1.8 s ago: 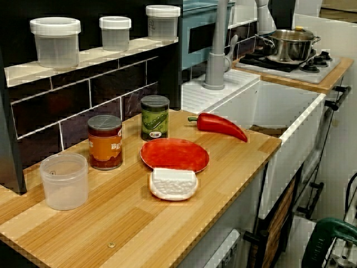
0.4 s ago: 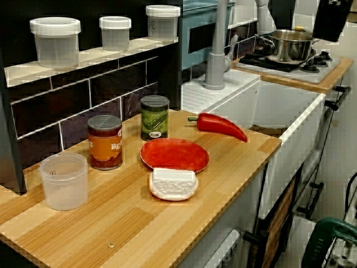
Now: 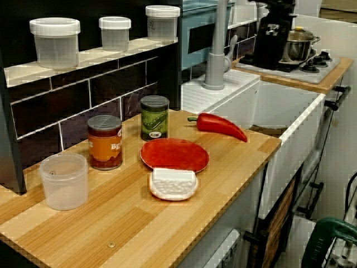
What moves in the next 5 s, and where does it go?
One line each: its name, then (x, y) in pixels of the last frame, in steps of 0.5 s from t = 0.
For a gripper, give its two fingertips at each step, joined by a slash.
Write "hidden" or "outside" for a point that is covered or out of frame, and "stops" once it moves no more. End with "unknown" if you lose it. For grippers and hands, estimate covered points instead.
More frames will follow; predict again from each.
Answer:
white bread slice: (173, 184) (173, 184) (173, 184) (173, 184) (173, 184) (173, 184) (173, 184) (175, 182) (178, 178) (180, 173) (174, 166)
black robot gripper: (264, 68)/(275, 59) (228, 102)/(239, 90) (192, 135)/(202, 121) (177, 155)/(183, 138) (175, 166)/(175, 147) (174, 180)/(173, 160) (173, 188)/(172, 168) (173, 185)/(173, 167) (175, 181)/(175, 165) (176, 177)/(177, 163) (169, 170)/(170, 157)

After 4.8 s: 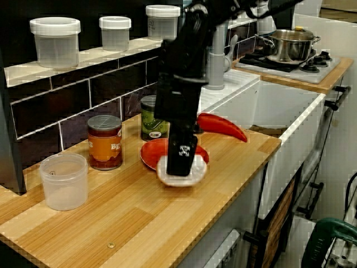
white bread slice: (182, 171) (163, 159) (144, 148) (137, 149) (139, 157) (141, 165) (138, 176) (129, 189) (122, 199) (116, 208) (110, 217)
black robot gripper: (177, 175)/(178, 162) (156, 163)/(159, 150) (136, 151)/(141, 138) (128, 150)/(136, 138) (131, 156)/(142, 145) (133, 163)/(147, 152) (130, 172)/(147, 161) (119, 186)/(138, 173) (119, 185)/(139, 172) (123, 180)/(142, 169) (126, 175)/(145, 165)

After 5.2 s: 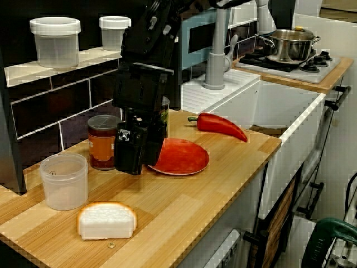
black robot gripper: (127, 173)/(147, 164) (151, 148)/(169, 137) (187, 119)/(200, 108) (212, 103)/(223, 92) (230, 95)/(240, 85) (239, 88)/(248, 78) (209, 84)/(219, 75) (178, 81)/(189, 72) (158, 93)/(171, 86) (142, 109)/(159, 103) (138, 120)/(154, 114)

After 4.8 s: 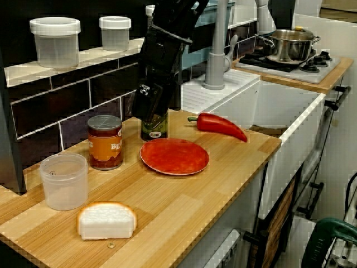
green can of peas: (155, 118) (155, 118) (155, 118) (155, 118) (158, 117) (162, 115) (164, 113) (164, 113) (164, 113) (169, 111) (174, 109)
black robot gripper: (141, 120)/(157, 114) (133, 119)/(150, 114) (132, 120)/(147, 115) (139, 123)/(153, 117) (148, 121)/(162, 113) (159, 118)/(171, 108) (160, 117)/(171, 106) (146, 119)/(157, 109) (132, 122)/(144, 112) (155, 123)/(167, 112) (179, 124)/(190, 112)

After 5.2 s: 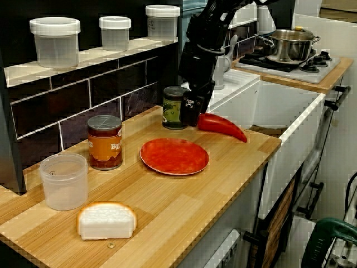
green can of peas: (176, 108) (176, 108) (176, 108) (178, 107) (182, 105) (186, 103) (186, 103) (187, 103) (188, 102) (191, 101) (199, 100)
black robot gripper: (188, 125)/(199, 112) (164, 123)/(175, 111) (141, 122)/(152, 110) (143, 121)/(155, 109) (162, 121)/(175, 107) (178, 120)/(193, 105) (187, 119)/(200, 104) (180, 118)/(193, 103) (173, 117)/(186, 103) (172, 116)/(185, 102) (197, 117)/(209, 103)

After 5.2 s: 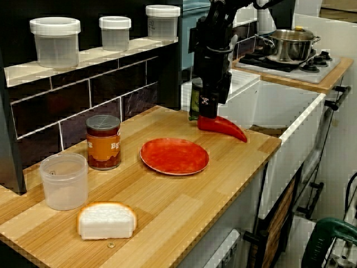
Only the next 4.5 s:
black robot gripper: (208, 117)/(219, 103) (200, 117)/(211, 102) (193, 116)/(205, 101) (187, 115)/(198, 101) (190, 115)/(201, 100) (196, 115)/(207, 100) (201, 115)/(213, 100) (205, 116)/(216, 101) (208, 118)/(219, 105) (211, 120)/(221, 107)

